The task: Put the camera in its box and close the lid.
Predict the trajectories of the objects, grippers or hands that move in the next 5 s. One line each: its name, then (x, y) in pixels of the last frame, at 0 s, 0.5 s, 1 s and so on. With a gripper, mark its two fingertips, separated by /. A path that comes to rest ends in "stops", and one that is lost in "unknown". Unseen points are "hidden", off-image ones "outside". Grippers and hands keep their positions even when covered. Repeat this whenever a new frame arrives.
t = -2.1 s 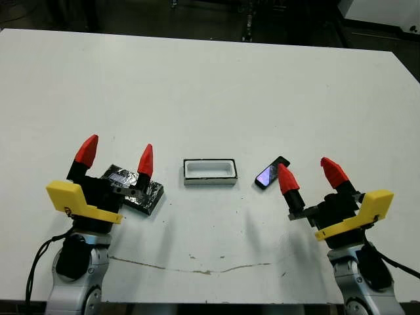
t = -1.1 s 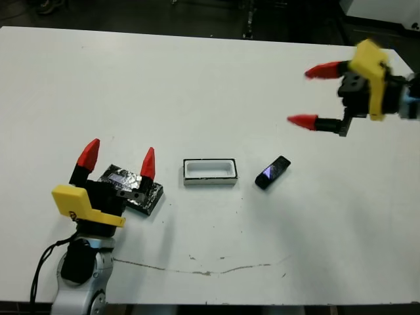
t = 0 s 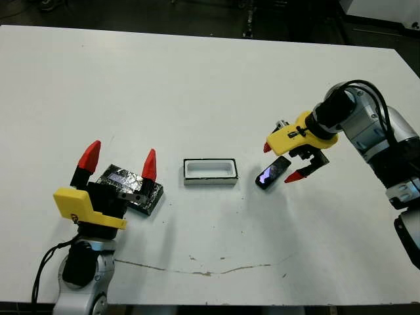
small black camera: (272, 173) (272, 172) (272, 171) (271, 171) (273, 168) (269, 152) (236, 136) (219, 141) (214, 149) (211, 154) (209, 157)
right gripper: (284, 182)/(264, 152) (281, 180)/(266, 157) (278, 179)/(267, 162) (276, 179)/(267, 164) (276, 176)/(269, 161) (271, 160)/(266, 144) (236, 144)/(236, 127) (216, 148)/(220, 133) (212, 157)/(215, 141) (208, 162)/(211, 147) (206, 165)/(209, 150)

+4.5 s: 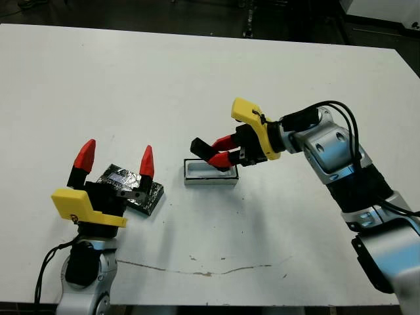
small black camera: (211, 154) (209, 157) (214, 161) (214, 163) (214, 165) (211, 169) stops
left gripper: (94, 139)/(149, 145) (95, 140)/(150, 146) (96, 141)/(151, 146) (96, 140)/(151, 146) (96, 140)/(151, 146) (96, 140)/(152, 146) (96, 140)/(152, 146) (94, 139)/(150, 146) (92, 138)/(147, 145) (85, 100)/(140, 132) (120, 106)/(127, 166)
right gripper: (208, 162)/(211, 147) (206, 165)/(209, 150) (211, 169)/(212, 154) (212, 171)/(212, 156) (213, 173)/(211, 157) (219, 176)/(216, 152) (225, 175)/(220, 135) (255, 174)/(263, 152) (284, 173)/(306, 169) (288, 179)/(294, 177) (292, 179)/(296, 177)

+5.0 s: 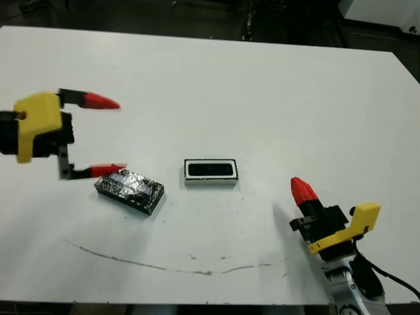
glossy black box lid: (129, 190) (129, 190) (129, 190) (129, 190) (129, 190) (129, 190) (129, 190) (129, 190) (130, 188) (138, 177) (157, 152)
left gripper: (120, 106)/(127, 166) (137, 134)/(127, 187) (150, 158)/(127, 204) (154, 164)/(130, 208) (154, 168)/(131, 210) (150, 170)/(128, 210) (146, 171)/(125, 211) (141, 173)/(124, 207) (137, 175)/(126, 204) (140, 163)/(139, 192) (151, 140)/(163, 167)

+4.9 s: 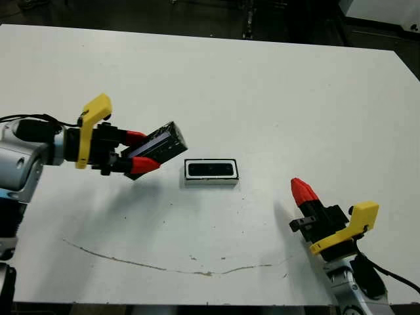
glossy black box lid: (154, 150) (168, 158) (176, 162) (176, 157) (186, 163) (188, 165) (190, 167) (196, 168) (205, 169) (211, 169) (216, 170)
left gripper: (148, 138)/(160, 165) (163, 146)/(176, 172) (172, 150)/(184, 175) (172, 144)/(183, 170) (182, 151)/(191, 177) (187, 153)/(193, 180) (190, 154)/(195, 182) (196, 155)/(200, 183) (205, 156)/(209, 183) (212, 156)/(214, 184) (217, 156)/(218, 186)

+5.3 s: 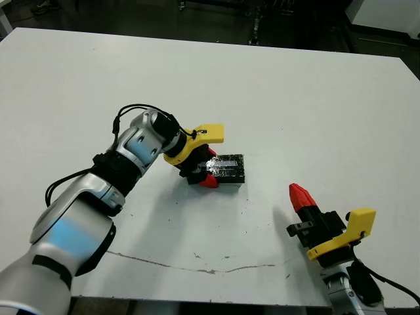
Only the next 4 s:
left gripper: (217, 156)/(219, 186) (235, 152)/(236, 190) (243, 148)/(245, 198) (245, 152)/(249, 195) (237, 154)/(246, 189) (222, 152)/(238, 181) (168, 119)/(198, 144) (116, 112)/(149, 123) (105, 140)/(124, 143)
right gripper: (290, 184)/(294, 183) (290, 185)/(294, 184) (289, 185)/(293, 184) (290, 186)/(294, 184) (290, 185)/(294, 184) (290, 184)/(294, 183) (289, 184)/(293, 183) (289, 184)/(293, 183) (300, 173)/(304, 172)

